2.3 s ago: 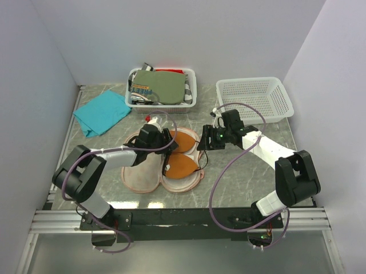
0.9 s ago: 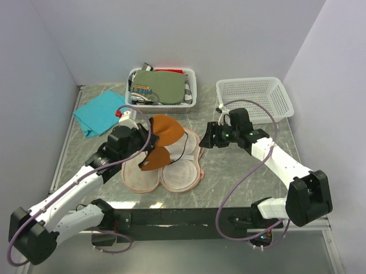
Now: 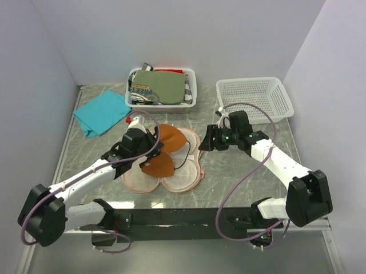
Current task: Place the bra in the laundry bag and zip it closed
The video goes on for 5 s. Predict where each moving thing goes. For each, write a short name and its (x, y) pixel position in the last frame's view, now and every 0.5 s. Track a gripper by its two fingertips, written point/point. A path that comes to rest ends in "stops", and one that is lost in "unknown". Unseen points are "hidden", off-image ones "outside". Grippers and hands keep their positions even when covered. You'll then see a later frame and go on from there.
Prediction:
orange bra with black straps: (164, 151) (169, 150) (171, 152) (168, 153) (168, 153) (168, 153) (168, 153) (167, 153) (170, 154) (174, 156) (179, 158)
robot's left gripper: (162, 144)/(163, 144) (169, 144)/(169, 144) (173, 145)/(174, 145) (161, 145)/(177, 140) (146, 147)/(163, 141) (141, 159)/(158, 153) (142, 158)/(159, 153) (142, 157)/(159, 152) (139, 155)/(156, 149) stops
robot's right gripper: (199, 148)/(208, 147) (195, 151)/(204, 151) (194, 151)/(202, 152) (192, 152)/(200, 152) (186, 157)/(193, 156) (173, 169)/(179, 169) (170, 169)/(174, 170) (171, 167)/(171, 167) (174, 165)/(174, 165) (189, 167)/(189, 167) (197, 169)/(197, 169)

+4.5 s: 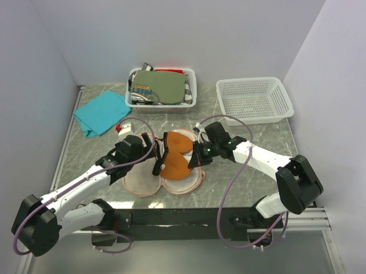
orange bra with black straps: (174, 156) (179, 158) (180, 158) stops
robot's left gripper: (137, 154)/(154, 148) (138, 155)/(155, 149) (150, 154)/(167, 151) (156, 168)/(171, 168) (165, 170)/(172, 171) (163, 171)/(172, 171) (160, 171)/(168, 170) (165, 173)/(170, 173) (171, 173)/(172, 173) (172, 178)/(174, 178) (172, 180)/(174, 180)
robot's right gripper: (189, 167)/(189, 167) (197, 169)/(197, 169) (196, 168)/(204, 167) (195, 169)/(203, 169) (194, 169)/(200, 169) stops

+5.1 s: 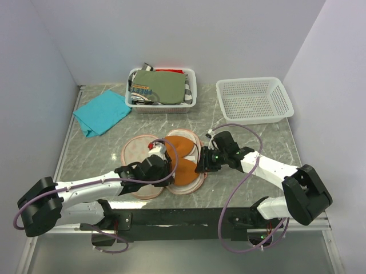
robot's left gripper: (171, 180)/(174, 180) (161, 179)/(174, 178) (155, 157)/(173, 156) (159, 144)/(176, 143) (167, 143)/(181, 142) (171, 142)/(184, 141) (175, 141)/(187, 141) (158, 128)/(174, 126) (127, 161)/(143, 152) (119, 164)/(134, 153) (119, 155)/(136, 146)
robot's right gripper: (195, 171)/(199, 171) (198, 166)/(203, 166) (197, 150)/(203, 150) (190, 146)/(195, 146) (187, 146)/(193, 147) (186, 147)/(192, 148) (188, 151)/(194, 152) (192, 148)/(199, 148) stops

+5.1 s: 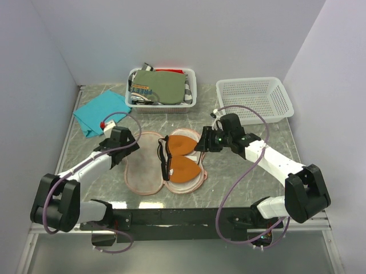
pink patterned mesh laundry bag: (165, 162) (165, 162) (165, 162) (165, 162) (165, 162) (165, 161) (167, 159) (175, 158) (181, 159) (184, 159) (186, 160)
robot's left gripper: (118, 154)/(134, 145) (122, 155)/(136, 149) (125, 155)/(134, 150) (127, 154)/(130, 152) (129, 153)/(129, 153) (129, 149)/(129, 149) (138, 139)/(138, 139) (164, 134)/(164, 134) (183, 137)/(183, 137) (202, 144)/(202, 144) (204, 151)/(204, 151)
robot's right gripper: (195, 149)/(202, 149) (196, 148)/(202, 149) (197, 150)/(203, 150) (199, 149)/(205, 149) (200, 148)/(207, 148) (202, 148)/(209, 149) (206, 152)/(213, 154) (207, 154)/(213, 156) (203, 154)/(209, 155) (200, 154)/(206, 156) (210, 150)/(219, 152)

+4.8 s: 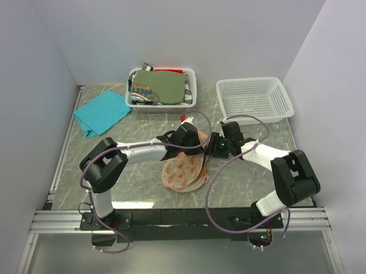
robot's left gripper: (203, 151)/(203, 151) (206, 155)/(210, 154) (200, 156)/(216, 155) (179, 140)/(196, 138) (160, 152)/(177, 148) (165, 154)/(181, 150) (166, 154)/(182, 151) (167, 154)/(183, 151) (170, 154)/(185, 150) (171, 154)/(187, 151) (174, 155)/(190, 152)
robot's right gripper: (205, 153)/(213, 155) (216, 146)/(225, 148) (216, 150)/(225, 153) (210, 156)/(210, 156) (209, 159)/(209, 159) (213, 158)/(213, 158) (213, 160)/(213, 160) (211, 159)/(211, 159) (210, 159)/(210, 159) stops

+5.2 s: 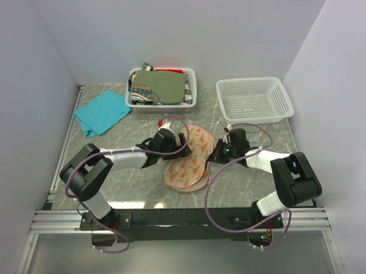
orange bra with black straps: (189, 159) (195, 158) (197, 158) (197, 158) (197, 158) (197, 158) (197, 158) (198, 158) stops
pink patterned mesh laundry bag: (190, 159) (194, 158) (196, 158) (196, 158) (196, 158) (196, 158) (197, 158) (197, 158) (197, 157) (199, 158) (200, 158)
robot's left gripper: (176, 155)/(191, 152) (179, 157)/(195, 154) (181, 157)/(196, 155) (181, 157)/(196, 155) (181, 157)/(196, 155) (181, 157)/(196, 155) (181, 157)/(197, 155) (182, 157)/(197, 155) (184, 157)/(199, 155) stops
robot's right gripper: (207, 159)/(207, 159) (204, 157)/(204, 157) (209, 151)/(211, 151) (217, 153)/(221, 154) (216, 157)/(218, 158) (216, 157)/(217, 157) (212, 157)/(212, 157) (205, 159)/(205, 159) (202, 158)/(206, 159) (212, 154)/(219, 156) (214, 154)/(220, 156)

